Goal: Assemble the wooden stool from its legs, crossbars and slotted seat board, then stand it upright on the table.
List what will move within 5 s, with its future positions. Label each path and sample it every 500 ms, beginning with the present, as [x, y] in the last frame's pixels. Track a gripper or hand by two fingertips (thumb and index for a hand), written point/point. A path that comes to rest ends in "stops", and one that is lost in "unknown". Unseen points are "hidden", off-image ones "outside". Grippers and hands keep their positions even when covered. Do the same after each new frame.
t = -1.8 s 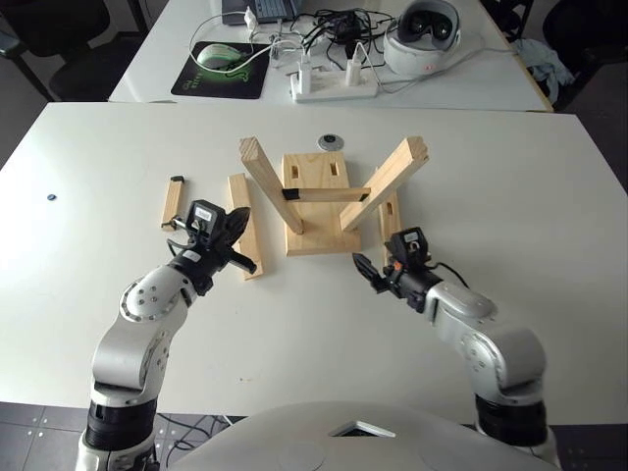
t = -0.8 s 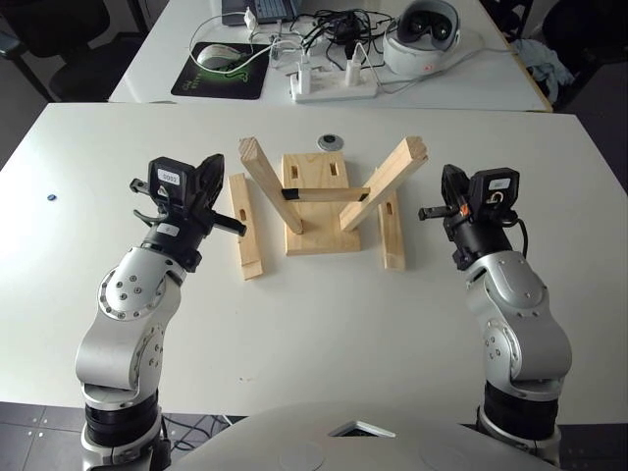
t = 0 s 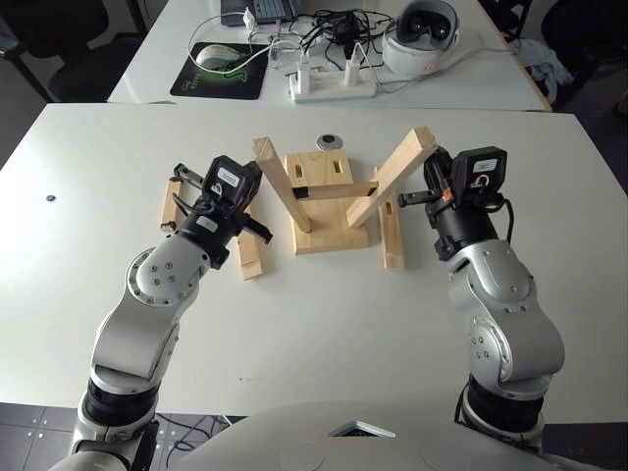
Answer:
left gripper: [254, 161]/[260, 165] [168, 138]/[174, 139] [261, 177]/[267, 181] [219, 161]/[225, 164] [263, 122]/[269, 125] [215, 122]/[221, 125] [206, 118]/[212, 120] [203, 90]/[210, 94] [214, 20]/[222, 22] [276, 0]/[282, 3] [307, 27]/[313, 32]
right gripper: [433, 149]/[440, 147] [514, 168]/[520, 168] [399, 177]/[406, 174] [452, 189]/[457, 188] [413, 194]/[418, 190] [390, 251]/[395, 248] [363, 250]/[367, 247] [351, 252]/[355, 249] [346, 249]/[350, 246] [341, 247]/[345, 244] [338, 248]/[342, 245]
human hand: outside outside outside outside outside outside outside outside [597, 104]/[583, 109] [609, 104]/[600, 109] [603, 98]/[595, 102]

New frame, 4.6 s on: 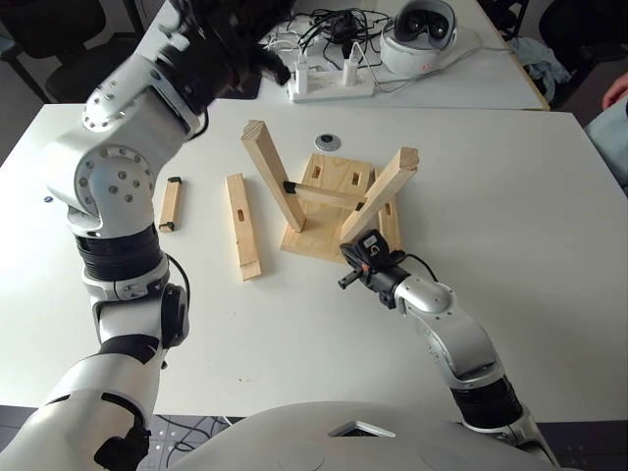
partly assembled wooden stool: [329, 194] [328, 195] [328, 196] [332, 195] [346, 190] [339, 191] [339, 191] [339, 191] [339, 191] [334, 192] [333, 193]
left gripper: [290, 0]/[296, 3] [311, 34]/[317, 39] [313, 44]/[319, 48] [284, 41]/[290, 45] [172, 14]/[179, 17] [202, 82]/[207, 87] [205, 133]/[210, 136] [180, 136]/[185, 137] [209, 145]/[215, 147] [199, 151]/[205, 153] [165, 130]/[171, 131]
right gripper: [339, 246]/[343, 243] [338, 248]/[341, 245] [335, 249]/[339, 246] [338, 247]/[342, 244] [353, 237]/[357, 234] [345, 239]/[349, 236] [369, 223]/[373, 221] [461, 192]/[467, 190] [458, 157]/[464, 155] [469, 176]/[475, 174] [495, 180]/[500, 180]
human hand: [612, 104]/[604, 109] [601, 96]/[593, 100] [593, 97]/[586, 102] [589, 96]/[580, 101] [595, 85]/[583, 94] [598, 85]/[586, 94] [598, 85]/[586, 94] [595, 85]/[583, 94] [592, 94]/[580, 99] outside outside

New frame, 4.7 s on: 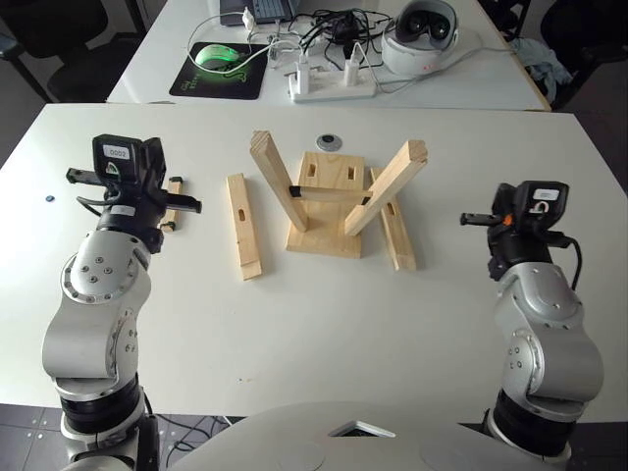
partly assembled wooden stool: [332, 192] [333, 193] [334, 194] [332, 194] [332, 194] [332, 194] [330, 193] [309, 182] [288, 170] stops
left gripper: [154, 137]/[160, 138] [172, 125]/[178, 126] [190, 121]/[196, 123] [205, 153]/[211, 156] [196, 142]/[202, 145] [197, 135]/[203, 138] [197, 139]/[203, 141] [197, 133]/[203, 136] [199, 129]/[204, 132] [206, 140]/[211, 142] [210, 142]/[216, 145]
right gripper: [500, 184]/[506, 184] [491, 178]/[497, 177] [470, 182]/[475, 180] [404, 227]/[409, 224] [365, 259]/[369, 256] [348, 270]/[352, 267] [353, 262]/[357, 259] [341, 235]/[345, 231] [340, 207]/[344, 204] [385, 192]/[389, 189] [373, 185]/[377, 181]

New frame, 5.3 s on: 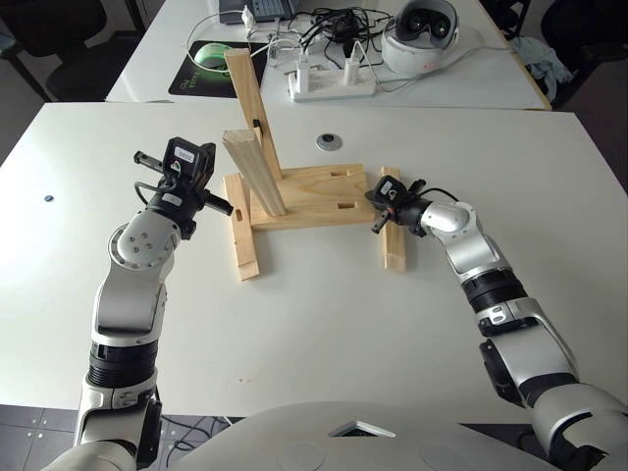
partly assembled wooden stool: [287, 170] [297, 164] [321, 168] [345, 171] [354, 173] stops
slotted wooden leg: [394, 219] [394, 220] [401, 223] [408, 226] [410, 227] [410, 227] [410, 227] [410, 228] [409, 231] [410, 243] [411, 261]
left gripper: [210, 142]/[216, 145] [199, 139]/[205, 141] [184, 141]/[198, 143] [169, 142]/[191, 144] [148, 169]/[181, 171] [135, 202]/[174, 206] [131, 209]/[174, 213] [125, 206]/[171, 210] [119, 203]/[167, 207] stops
right gripper: [365, 195]/[369, 191] [361, 218]/[364, 214] [343, 213]/[347, 206] [324, 209]/[330, 198] [336, 204]/[355, 188] [360, 202]/[389, 183] [387, 208]/[420, 193] [402, 226]/[434, 214] [405, 248]/[434, 237] [406, 273]/[435, 262] [407, 281]/[443, 271]

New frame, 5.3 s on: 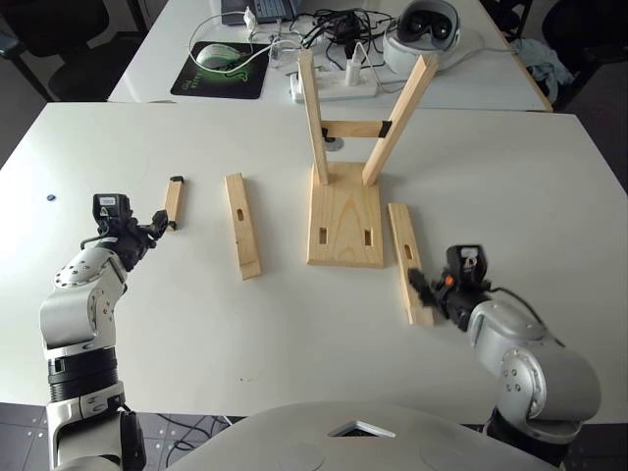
short crossbar with black ends: [175, 203] [176, 201] [177, 200] [177, 197] [177, 194] [175, 192] [175, 191] [173, 191] [176, 156] [185, 69] [243, 1]
left gripper: [118, 205]/[164, 210] [128, 206]/[175, 211] [139, 207]/[185, 212] [143, 216]/[185, 220] [163, 215]/[203, 220] [162, 215]/[200, 219] [158, 210]/[190, 213] [158, 204]/[182, 206] [161, 165]/[183, 169] [164, 74]/[194, 84] [210, 8]/[244, 29]
right gripper: [410, 269]/[452, 259] [421, 231]/[464, 224] [432, 194]/[475, 189] [425, 182]/[467, 175] [419, 181]/[460, 173] [417, 180]/[458, 172] [416, 180]/[458, 172] [415, 177]/[456, 169] [422, 150]/[460, 143] [446, 89]/[476, 89] [451, 27]/[473, 30]

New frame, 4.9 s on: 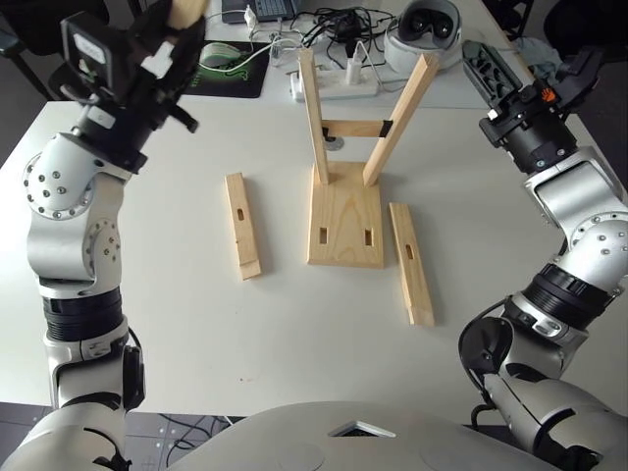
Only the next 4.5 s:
short crossbar with black ends: [193, 0] [407, 54] [379, 69] [375, 77] [372, 82] [368, 85] [397, 128] [426, 170] [444, 203] [444, 220]
left gripper: [166, 0]/[203, 17] [352, 71]/[370, 101] [337, 85]/[354, 112] [334, 94]/[351, 121] [331, 99]/[350, 127] [329, 100]/[352, 132] [285, 100]/[315, 128] [241, 99]/[278, 125] [219, 97]/[260, 121] [226, 92]/[267, 116]
right gripper: [464, 41]/[488, 45] [376, 4]/[385, 54] [397, 12]/[404, 55] [402, 17]/[410, 60] [403, 24]/[410, 64] [400, 32]/[407, 67] [419, 86]/[429, 104] [438, 140]/[450, 141] [451, 182]/[465, 173] [453, 200]/[468, 192]

